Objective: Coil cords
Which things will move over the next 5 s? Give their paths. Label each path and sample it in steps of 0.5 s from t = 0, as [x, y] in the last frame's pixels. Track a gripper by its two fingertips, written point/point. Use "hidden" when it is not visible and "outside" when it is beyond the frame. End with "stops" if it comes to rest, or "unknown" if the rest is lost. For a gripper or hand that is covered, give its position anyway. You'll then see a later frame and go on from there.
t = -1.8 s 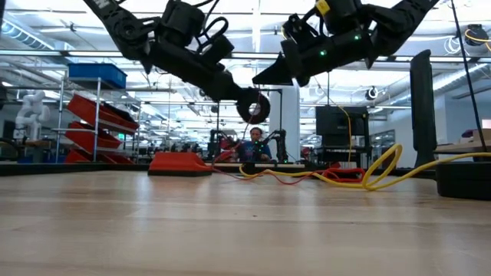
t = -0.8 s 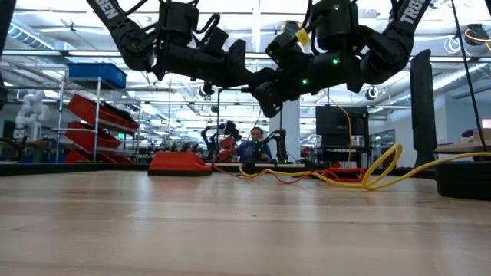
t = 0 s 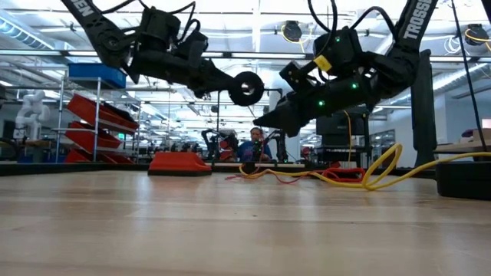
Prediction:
black spool: [245, 88] [242, 80] [236, 82] [234, 72] [231, 72] [223, 94] [218, 128] [226, 139] [238, 133] [248, 117] [255, 97]
thin red wire: [266, 166] [265, 165] [264, 165] [263, 164] [263, 164] [263, 166] [261, 163] [262, 157] [264, 152] [266, 143] [267, 135]
robot's left gripper: [239, 82]/[239, 81] [235, 74]/[235, 73] [230, 76]/[230, 76] [227, 64]/[227, 64] [227, 62]/[227, 62] [218, 88]/[218, 88] [214, 120]/[213, 119] [230, 131]/[230, 131] [236, 123]/[237, 123] [245, 111]/[245, 111] [247, 90]/[247, 90]
robot's right gripper: [259, 127]/[259, 127] [256, 134]/[256, 134] [261, 149]/[261, 149] [262, 151]/[262, 151] [263, 154]/[263, 154] [268, 159]/[268, 159] [265, 129]/[265, 129] [263, 111]/[263, 111] [257, 101]/[257, 101] [247, 88]/[247, 88] [242, 91]/[242, 91]

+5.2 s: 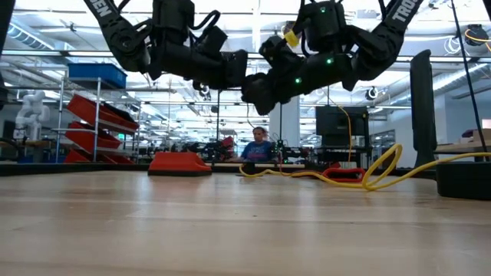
black spool: [258, 89] [260, 81] [252, 82] [243, 82] [238, 82] stops
thin red wire: [268, 133] [270, 133] [266, 142] [262, 151] [256, 157] [249, 159] stops
robot's left gripper: [248, 82]/[249, 82] [252, 73]/[253, 73] [242, 76]/[242, 76] [235, 75]/[235, 74] stops
robot's right gripper: [244, 97]/[244, 97] [255, 103]/[255, 103] [261, 124]/[261, 123] [269, 137]/[270, 135] [269, 147]/[270, 146] [267, 146]/[267, 147] [245, 151]/[245, 152] [238, 161]/[239, 161] [244, 159]/[244, 159] [245, 158]/[245, 158] [241, 153]/[242, 154]

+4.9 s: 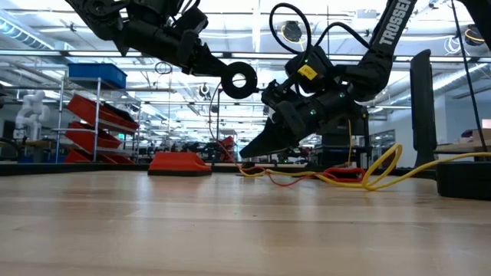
black spool: [239, 81] [239, 81] [239, 81] [239, 81] [239, 79] [243, 70] stops
robot's left gripper: [234, 74]/[234, 74] [234, 74]/[234, 74] [234, 74]/[234, 74] [234, 74]/[234, 74] [234, 74]/[234, 74] [238, 64]/[238, 64] stops
robot's right gripper: [242, 154]/[243, 154] [237, 170]/[237, 170] [238, 169]/[238, 170] [229, 148]/[230, 148] [236, 161]/[236, 162] [234, 158]/[234, 159] [236, 163]/[236, 163] [239, 166]/[239, 167] [237, 145]/[237, 145] [238, 150]/[238, 150] [235, 157]/[235, 157]

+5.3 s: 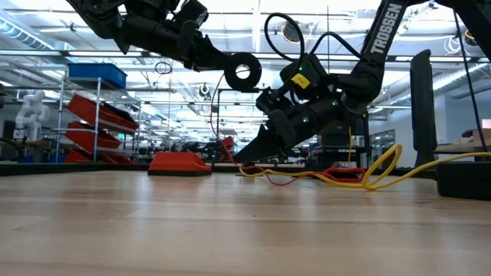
black spool: [242, 72] [242, 71] [242, 72] [242, 72] [242, 72] [242, 73] [240, 77] [238, 81] [234, 88] [227, 101] [220, 114]
thin red wire: [245, 158] [245, 158] [246, 159] [245, 158] [246, 159] [247, 160] [247, 161] [246, 162] [249, 155] [256, 137] [262, 119]
robot's left gripper: [237, 66]/[237, 66] [237, 65]/[237, 65] [237, 66]/[237, 66] [237, 66]/[237, 66] [237, 66]/[237, 66] [237, 66]/[237, 66] [237, 65]/[237, 65] [237, 65]/[237, 65] [229, 85]/[229, 85] [220, 99]/[220, 99] [218, 104]/[218, 104]
robot's right gripper: [235, 158]/[236, 158] [234, 157]/[235, 158] [236, 160]/[237, 162] [236, 157]/[237, 158] [237, 158]/[238, 159] [233, 168]/[234, 169] [230, 160]/[232, 161] [232, 163]/[232, 163] [243, 169]/[243, 169] [263, 127]/[263, 127] [266, 99]/[266, 99]

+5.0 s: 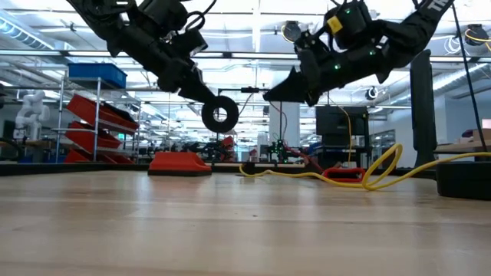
black spool: [220, 114] [238, 105] [256, 96] [262, 86] [254, 71] [248, 75] [248, 96] [249, 112] [256, 96] [263, 84] [258, 78]
thin red wire: [262, 119] [260, 119] [257, 119] [260, 115] [261, 104] [258, 103] [253, 110] [252, 114] [254, 104] [258, 94] [255, 86]
robot's left gripper: [218, 104]/[218, 104] [239, 106]/[239, 107] [255, 94]/[255, 94] [260, 79]/[260, 79] [246, 63]/[246, 63] [239, 67]/[239, 67] [229, 90]/[229, 90] [245, 102]/[245, 102] [253, 82]/[253, 82] [254, 76]/[254, 76] [252, 71]/[253, 70]
robot's right gripper: [266, 99]/[266, 99] [260, 80]/[260, 80] [251, 92]/[251, 92] [258, 105]/[258, 105] [270, 115]/[271, 114] [272, 121]/[272, 120] [270, 105]/[270, 105] [260, 91]/[260, 91] [250, 89]/[250, 89] [253, 96]/[253, 96] [256, 111]/[257, 110]

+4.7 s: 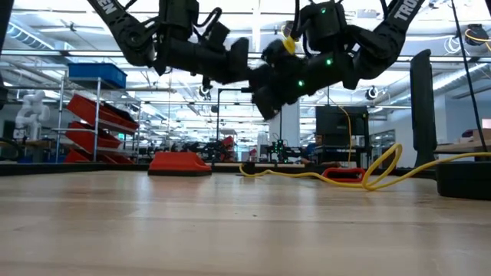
black spool: [265, 81] [254, 76] [249, 83] [245, 90] [233, 126] [227, 160] [229, 160] [231, 159] [235, 155] [241, 142] [236, 144]
thin red wire: [260, 90] [252, 84] [247, 91] [243, 97] [232, 132] [228, 162] [230, 162] [232, 161] [235, 157] [239, 146] [236, 150]
robot's left gripper: [256, 75]/[256, 75] [248, 71]/[248, 71] [244, 65]/[244, 65] [241, 78]/[241, 78] [227, 116]/[227, 116] [226, 151]/[226, 151] [228, 149]/[228, 150] [230, 149]/[230, 149] [234, 145]/[234, 146] [241, 128]/[241, 128] [235, 132]/[235, 132]
robot's right gripper: [254, 99]/[254, 99] [258, 114]/[259, 113] [261, 119]/[261, 118] [272, 125]/[273, 124] [260, 125]/[261, 124] [265, 134]/[266, 133] [261, 148]/[261, 148] [246, 173]/[248, 172] [252, 182]/[252, 181] [249, 176]/[249, 176] [246, 171]/[246, 171]

